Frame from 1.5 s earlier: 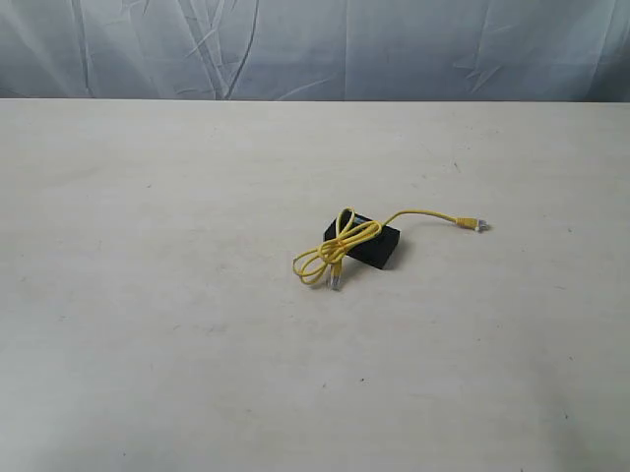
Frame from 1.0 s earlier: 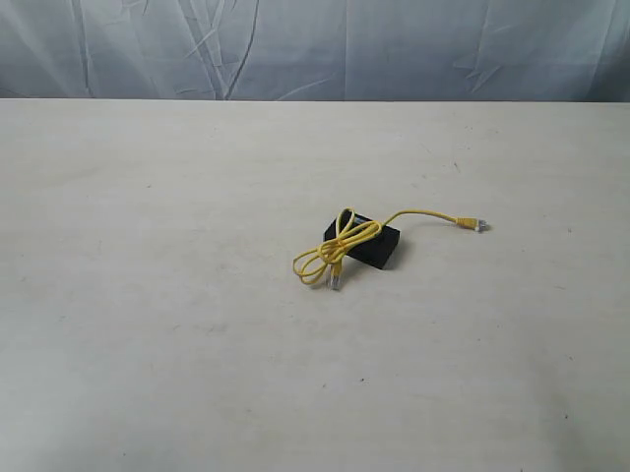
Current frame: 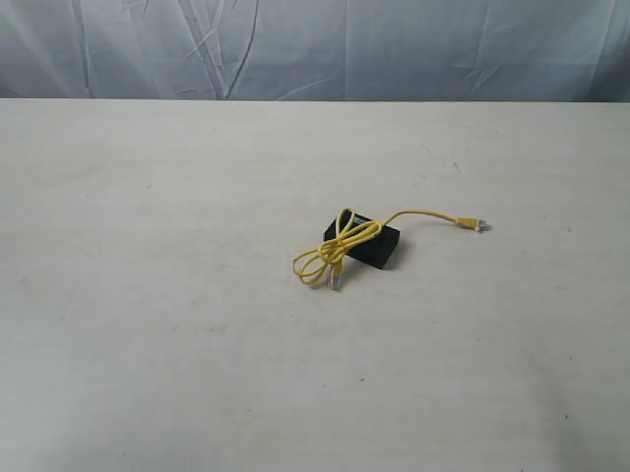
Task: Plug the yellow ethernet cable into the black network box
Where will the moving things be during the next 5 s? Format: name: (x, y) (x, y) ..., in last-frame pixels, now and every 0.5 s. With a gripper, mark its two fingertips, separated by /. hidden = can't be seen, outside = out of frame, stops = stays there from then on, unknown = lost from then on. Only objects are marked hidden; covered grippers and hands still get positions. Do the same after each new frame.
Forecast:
yellow ethernet cable: (358, 240) (358, 240) (358, 240) (358, 240) (358, 240) (358, 240) (358, 240) (358, 240) (358, 240) (345, 234) (305, 216)
robot's left gripper: outside outside outside (24, 125)/(25, 125) (295, 115)/(295, 116) (397, 150)/(397, 150) (447, 197)/(447, 198) (432, 194)/(429, 221) (428, 202)/(425, 229) (422, 222)/(422, 225) (394, 176)/(394, 180)

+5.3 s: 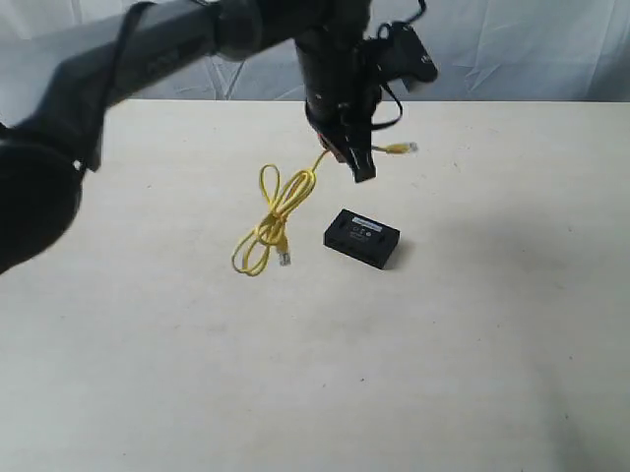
yellow ethernet cable: (290, 205) (194, 265) (138, 301) (141, 297) (151, 289) (168, 277) (180, 273) (186, 283) (174, 289) stops
robot's left gripper: (347, 153)/(348, 156) (207, 192)/(209, 195) (202, 222)/(203, 224) (205, 217)/(207, 219) (207, 214)/(209, 217) (215, 199)/(217, 202) (237, 184)/(239, 187) (224, 205)/(226, 207) (210, 213)/(212, 215) (211, 212)/(213, 214) (212, 208)/(215, 210)
robot's right gripper: outside outside outside outside outside outside (531, 141)/(531, 141) (403, 164)/(403, 164) (368, 208)/(368, 208) (373, 231)/(373, 231) (368, 220)/(368, 220)

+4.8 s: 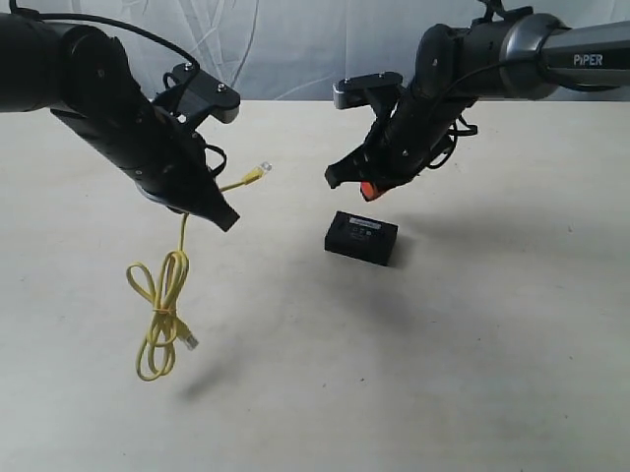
yellow ethernet cable: (174, 288) (172, 301) (170, 315) (176, 327) (195, 339) (210, 348) (209, 348) (209, 347) (210, 347) (214, 345) (218, 341)
black network box: (360, 238) (358, 242) (356, 246) (354, 248) (353, 248) (352, 249) (352, 249) (352, 249) (353, 249) (355, 252) (355, 254)
robot's left gripper: (211, 210)/(214, 212) (212, 208)/(215, 209) (204, 246)/(206, 249) (232, 266)/(234, 268) (266, 278)/(268, 280) (269, 290)/(270, 292) (269, 284)/(271, 287) (269, 285)/(271, 288) (276, 290)/(277, 292) (284, 280)/(286, 283) (266, 275)/(268, 278)
robot's right gripper: (366, 198)/(366, 198) (366, 230)/(366, 230) (384, 187)/(384, 187) (376, 217)/(376, 217) (367, 233)/(367, 233) (365, 234)/(365, 234) (365, 234)/(365, 234) (364, 234)/(364, 234) (364, 234)/(364, 234) (362, 237)/(362, 237) (368, 237)/(368, 237)

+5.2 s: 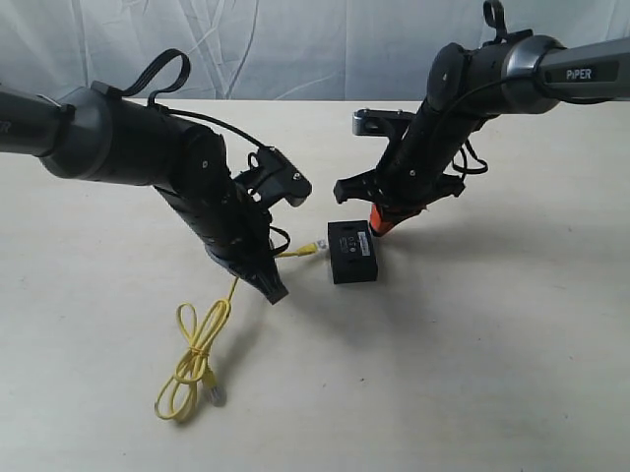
yellow ethernet cable: (215, 337) (200, 344) (201, 342) (201, 342) (202, 338) (199, 343) (197, 347) (201, 342) (205, 341) (211, 337) (215, 338)
robot's left gripper: (263, 273)/(265, 275) (259, 281)/(260, 283) (262, 279)/(263, 282) (262, 279)/(263, 282) (263, 277)/(264, 279) (259, 283)/(260, 286) (260, 285)/(261, 287) (264, 281)/(266, 284) (270, 278)/(271, 280) (279, 276)/(280, 278) (285, 281)/(286, 284)
robot's right gripper: (372, 232)/(372, 232) (372, 236)/(372, 236) (362, 243)/(362, 243) (372, 237)/(372, 237) stops

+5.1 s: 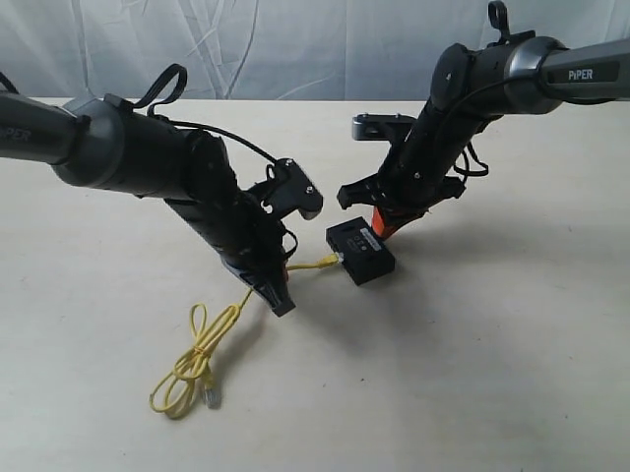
robot's left gripper: (285, 283)/(286, 285) (288, 280)/(289, 282) (288, 279)/(289, 281) (289, 278)/(290, 280) (284, 288)/(286, 290) (284, 288)/(285, 291) (286, 285)/(287, 287) (287, 284)/(288, 286) (281, 261)/(294, 287) (250, 190)/(255, 196) (68, 98)/(69, 98)
robot's right gripper: (371, 241)/(371, 241) (372, 246)/(372, 246) (375, 245)/(375, 245) (374, 243)/(374, 243) (369, 249)/(369, 249) (372, 248)/(372, 248) (379, 228)/(379, 228) (402, 170)/(402, 170) (405, 177)/(405, 177) (428, 188)/(428, 188) (531, 169)/(531, 169)

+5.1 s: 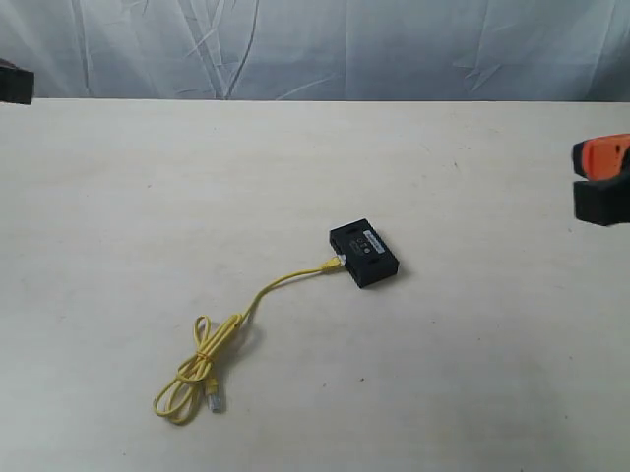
robot's left gripper: (18, 82)/(19, 82) outside outside outside outside outside outside outside outside outside outside
robot's right gripper: (571, 162)/(571, 162) outside outside outside outside outside outside outside stops

